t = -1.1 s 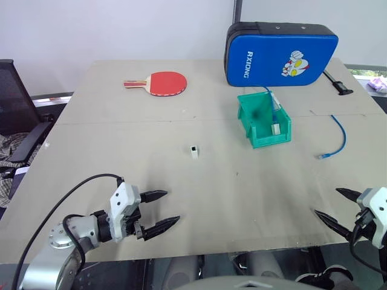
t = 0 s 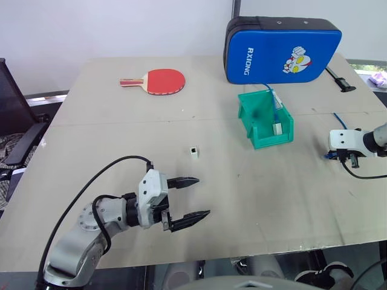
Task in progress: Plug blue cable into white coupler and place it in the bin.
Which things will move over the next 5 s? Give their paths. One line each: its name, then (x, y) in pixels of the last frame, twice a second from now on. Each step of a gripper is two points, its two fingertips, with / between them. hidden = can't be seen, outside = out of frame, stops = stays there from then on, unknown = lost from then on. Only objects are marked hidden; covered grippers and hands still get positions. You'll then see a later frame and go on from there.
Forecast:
blue network cable: (345, 138) (309, 153) (280, 171) (278, 171) (278, 168) (271, 154) (265, 142) (267, 144) (269, 145) (275, 143) (274, 142)
left gripper: (200, 180)/(210, 211) (203, 175)/(215, 204) (218, 168)/(226, 196) (240, 166)/(245, 189) (242, 178)/(244, 182) (238, 167)/(239, 169) (237, 162)/(238, 165) (238, 165)/(239, 167) (238, 167)/(239, 170) (233, 167)/(236, 172) (206, 152)/(215, 166)
right gripper: (328, 152)/(327, 158) (287, 160)/(286, 169) (263, 169)/(262, 191) (310, 180)/(299, 202) (302, 178)/(289, 196) (260, 165)/(253, 172) (245, 158)/(242, 161) (248, 159)/(244, 163) (247, 158)/(242, 163) (243, 157)/(239, 161) (244, 156)/(241, 159)

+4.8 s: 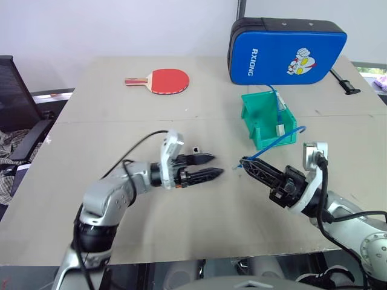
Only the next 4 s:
blue network cable: (273, 143) (276, 140) (279, 134) (258, 135) (238, 136) (226, 136) (223, 138) (288, 100) (289, 97)
white coupler: (197, 152) (200, 152) (203, 158) (209, 167) (215, 176) (217, 180) (217, 181) (247, 141) (264, 129)
left gripper: (216, 156)/(224, 170) (191, 146)/(202, 159) (208, 156)/(210, 163) (213, 165)/(216, 173) (218, 173)/(222, 182) (220, 175)/(224, 188) (221, 174)/(224, 191) (206, 155)/(219, 178) (204, 145)/(220, 168)
right gripper: (243, 157)/(239, 161) (246, 153)/(242, 157) (245, 152)/(241, 155) (233, 159)/(230, 163) (221, 166)/(220, 171) (215, 171)/(214, 177) (214, 171)/(214, 178) (253, 130)/(250, 134) (274, 106)/(272, 109)

